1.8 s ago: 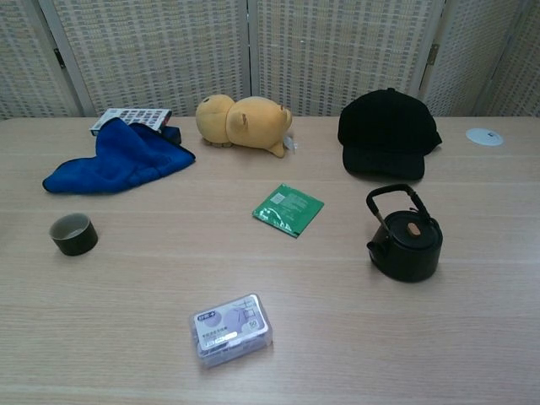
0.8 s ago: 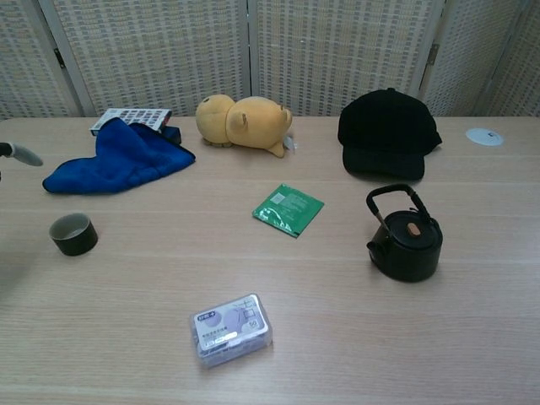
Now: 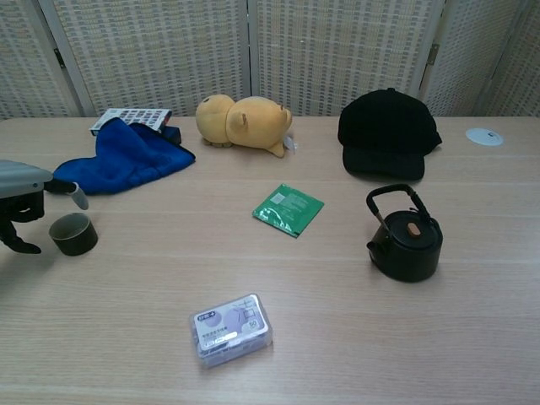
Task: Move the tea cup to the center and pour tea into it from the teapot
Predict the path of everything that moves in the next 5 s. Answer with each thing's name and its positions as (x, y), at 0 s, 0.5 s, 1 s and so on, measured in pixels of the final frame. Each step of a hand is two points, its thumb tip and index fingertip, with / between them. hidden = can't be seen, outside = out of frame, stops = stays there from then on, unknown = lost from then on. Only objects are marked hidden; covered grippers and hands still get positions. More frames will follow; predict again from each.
small dark tea cup: (73, 235) (73, 235) (73, 236) (79, 236) (113, 235) (169, 241) (212, 243) (234, 237) (244, 234) stops
left robot hand: (40, 251)/(86, 208) (52, 251)/(89, 216) (59, 253)/(90, 223) (69, 252)/(97, 224) (102, 252)/(131, 224) (157, 258)/(188, 229) (200, 259)/(228, 232) (223, 252)/(249, 226) (231, 248)/(261, 220) (227, 235)/(266, 193) (163, 190)/(199, 131)

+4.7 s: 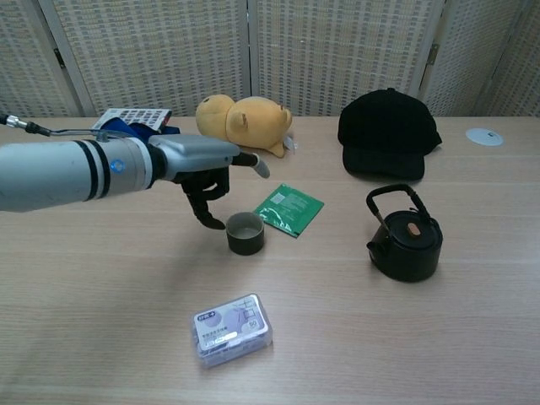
black teapot: (406, 240) (406, 240) (406, 240) (406, 240) (406, 240) (406, 240) (406, 240) (406, 240) (406, 240) (409, 244) (414, 250)
left robot hand: (224, 227)/(267, 176) (114, 178)/(147, 115) (0, 179)/(30, 109) outside outside outside outside outside outside outside outside
right robot hand: outside outside outside outside (510, 192)/(465, 144) (445, 187)/(410, 156) (403, 186)/(378, 165) (395, 191)/(376, 179) (393, 197)/(377, 189) (397, 206)/(385, 197) (404, 211)/(398, 204)

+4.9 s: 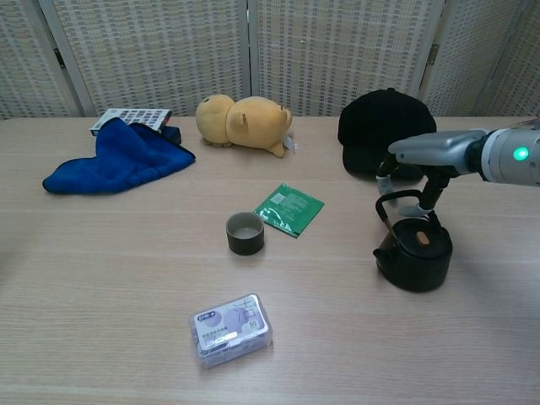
black teapot: (414, 250) (415, 249) (418, 253) (419, 255) (419, 256) (415, 251) (395, 231) (386, 219) stops
right robot hand: (400, 212)/(395, 205) (420, 206)/(413, 198) (456, 239)/(426, 212) (481, 258)/(416, 197) (481, 272)/(399, 193) (457, 276)/(381, 198) (428, 251)/(364, 181) (424, 229)/(365, 164) (442, 221)/(377, 154) (436, 231)/(396, 185) (427, 239)/(413, 210)

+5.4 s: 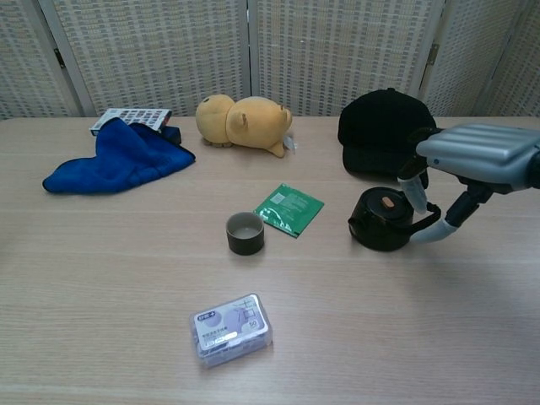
black teapot: (386, 219) (386, 219) (386, 219) (386, 220) (389, 223) (390, 226) (393, 228) (396, 228) (401, 226) (414, 223) (424, 224)
right robot hand: (412, 239)/(422, 212) (402, 245)/(413, 218) (400, 250)/(411, 224) (405, 260)/(416, 231) (419, 270)/(425, 237) (432, 281)/(435, 247) (444, 277)/(449, 250) (432, 261)/(448, 230) (410, 241)/(444, 201) (405, 223)/(454, 182) (407, 217)/(465, 180)

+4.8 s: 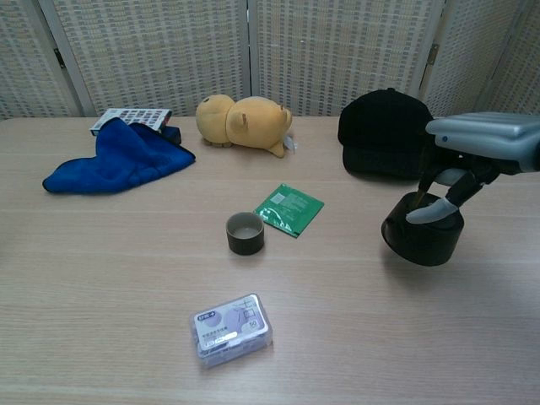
black teapot: (424, 222) (423, 224) (409, 214) (374, 199) (334, 186) (307, 180) (294, 181) (284, 181) (278, 178) stops
right robot hand: (407, 219)/(464, 179) (405, 209)/(465, 180) (389, 179)/(448, 170) (351, 166)/(402, 156) (302, 161)/(344, 146) (271, 162)/(307, 145) (255, 171)/(287, 152) (242, 177)/(273, 157) (235, 180)/(263, 160) (235, 184)/(262, 165) (234, 186)/(260, 168)

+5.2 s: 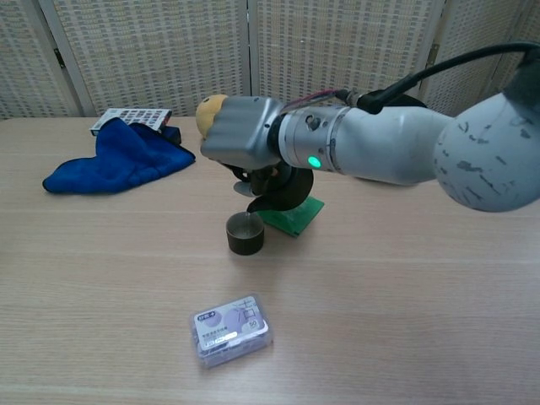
black teapot: (277, 177) (277, 177) (275, 176) (275, 176) (276, 176) (276, 175) (275, 176) (274, 178) (286, 181) (328, 185) (365, 194)
right robot hand: (234, 186)/(259, 169) (234, 187)/(258, 170) (232, 188)/(256, 170) (232, 190)/(257, 172) (234, 191)/(258, 174) (235, 192)/(258, 175) (233, 192)/(256, 174) (230, 188)/(255, 170) (243, 175)/(272, 156) (293, 160)/(332, 143) (337, 160)/(381, 146)

